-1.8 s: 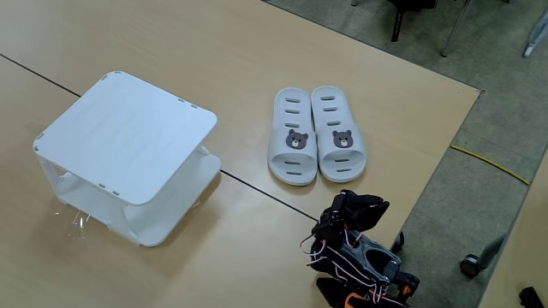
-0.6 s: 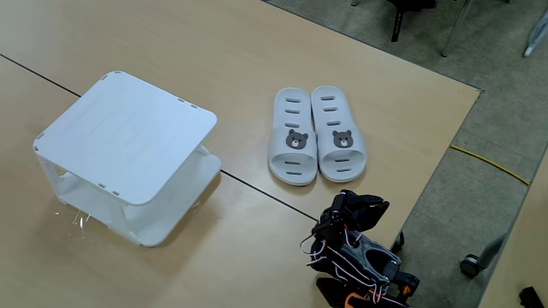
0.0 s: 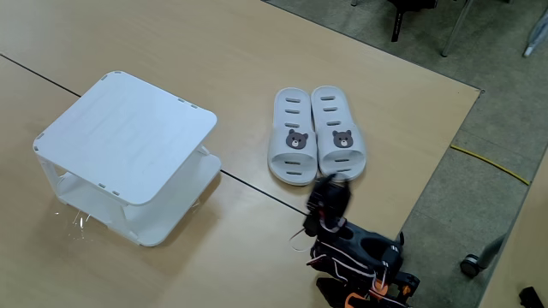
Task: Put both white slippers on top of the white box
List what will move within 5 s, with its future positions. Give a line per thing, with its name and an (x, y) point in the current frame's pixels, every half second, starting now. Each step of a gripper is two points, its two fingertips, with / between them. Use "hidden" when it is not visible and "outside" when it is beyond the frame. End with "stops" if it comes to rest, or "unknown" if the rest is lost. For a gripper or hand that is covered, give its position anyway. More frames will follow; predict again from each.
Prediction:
white bear slipper: (292, 137) (292, 137) (292, 137) (292, 137) (292, 137) (292, 136) (291, 132) (288, 118) (290, 67) (259, 40) (163, 96)
black robot gripper: (336, 174)/(348, 179) (252, 179)/(253, 185) (267, 171)/(266, 178) (290, 162)/(288, 171) (291, 152)/(287, 162) (294, 138)/(291, 151) (299, 121)/(298, 138) (295, 104)/(295, 116) (299, 53)/(299, 63) (270, 29)/(269, 39) (179, 78)/(178, 88)

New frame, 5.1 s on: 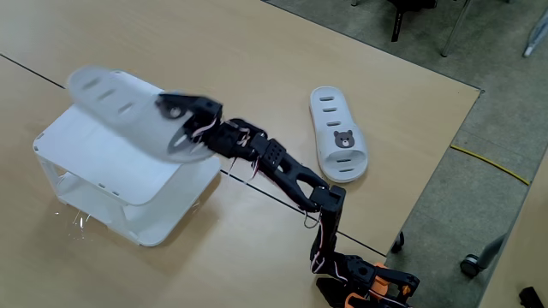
white bear slipper: (140, 116) (131, 130) (116, 142) (107, 146) (106, 154) (108, 155) (110, 155) stops
black robot gripper: (158, 94)/(157, 104) (149, 108)/(152, 117) (122, 120)/(127, 129) (115, 125)/(120, 137) (113, 131)/(120, 152) (122, 137)/(128, 161) (151, 138)/(157, 165) (181, 140)/(186, 169) (210, 143)/(211, 162) (233, 151)/(229, 156) (267, 161)/(266, 167)

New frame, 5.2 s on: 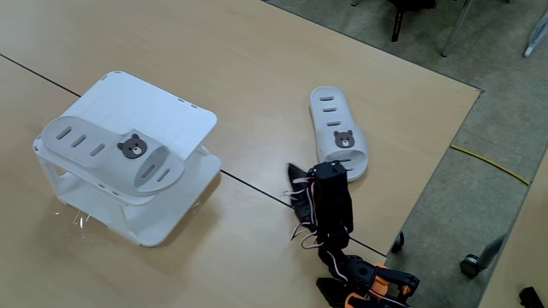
white bear slipper: (338, 135) (338, 135) (339, 133) (338, 132) (336, 132) (334, 123) (331, 86) (329, 49) (295, 44) (213, 86) (179, 105)
black robot gripper: (289, 163)/(289, 169) (344, 161)/(343, 169) (345, 149)/(343, 163) (342, 137)/(341, 152) (338, 126)/(338, 140) (334, 110)/(334, 122) (331, 73)/(331, 84) (327, 36)/(327, 46) (294, 29)/(294, 38) (215, 67)/(216, 75) (181, 85)/(184, 93)

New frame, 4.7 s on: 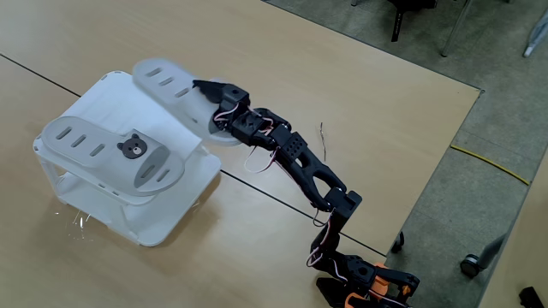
white bear slipper: (188, 102) (173, 108) (154, 99) (150, 106) stops
black robot gripper: (193, 80)/(193, 89) (174, 87)/(177, 96) (155, 80)/(158, 89) (150, 88)/(153, 97) (146, 97)/(150, 110) (144, 99)/(147, 119) (152, 100)/(152, 125) (193, 109)/(190, 131) (233, 118)/(227, 137) (290, 143)/(288, 154) (343, 172)/(350, 174)

